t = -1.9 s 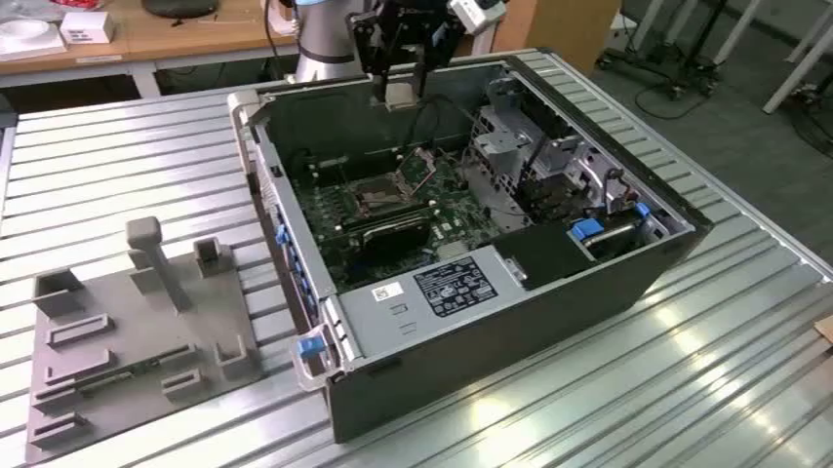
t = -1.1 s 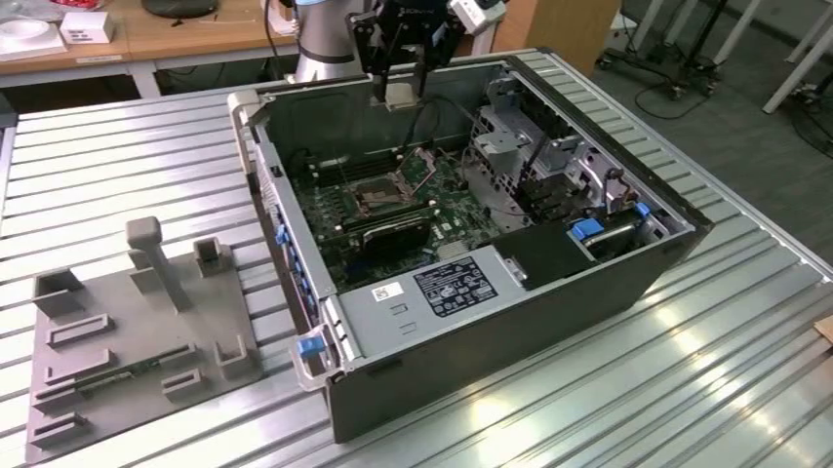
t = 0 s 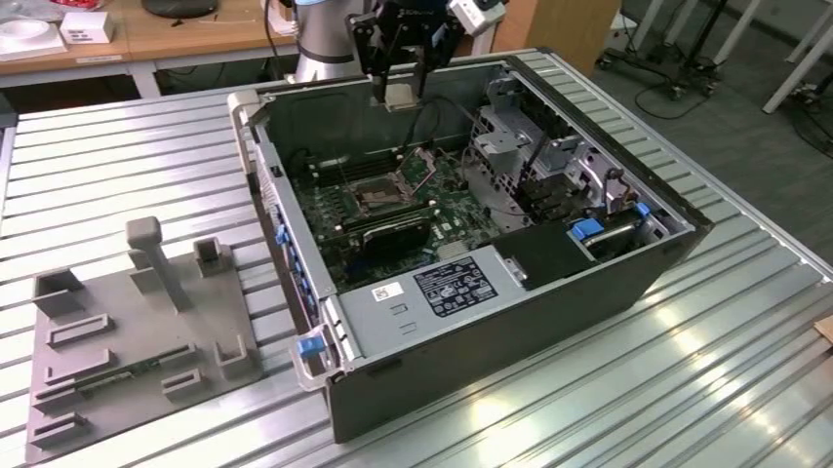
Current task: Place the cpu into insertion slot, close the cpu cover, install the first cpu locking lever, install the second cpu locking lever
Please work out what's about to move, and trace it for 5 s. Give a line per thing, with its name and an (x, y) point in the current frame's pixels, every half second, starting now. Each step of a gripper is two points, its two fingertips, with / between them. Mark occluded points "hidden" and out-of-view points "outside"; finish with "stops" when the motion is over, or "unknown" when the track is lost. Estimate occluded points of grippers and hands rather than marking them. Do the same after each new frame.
silver CPU chip: (400, 96) (398, 98) (396, 99) (396, 100) (396, 100) (395, 103) (394, 105) (394, 107) stops

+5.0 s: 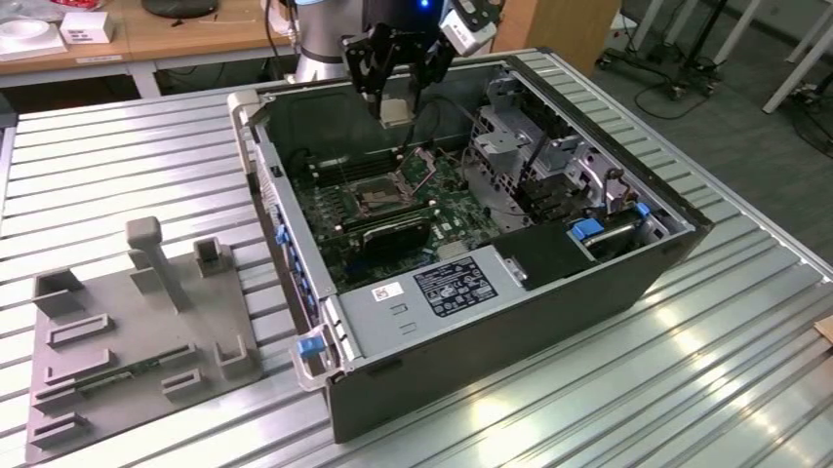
silver CPU chip: (394, 113) (394, 115) (393, 117) (393, 119) (392, 121) (392, 123) (392, 129) (391, 134) (390, 138) stops
gripper: (409, 115)/(377, 121) (409, 115)/(377, 121) (409, 117)/(377, 123) (407, 121)/(376, 127) (407, 124)/(376, 130) (407, 125)/(376, 132) (406, 131)/(375, 137) (405, 136)/(375, 143) (404, 139)/(374, 146) stops

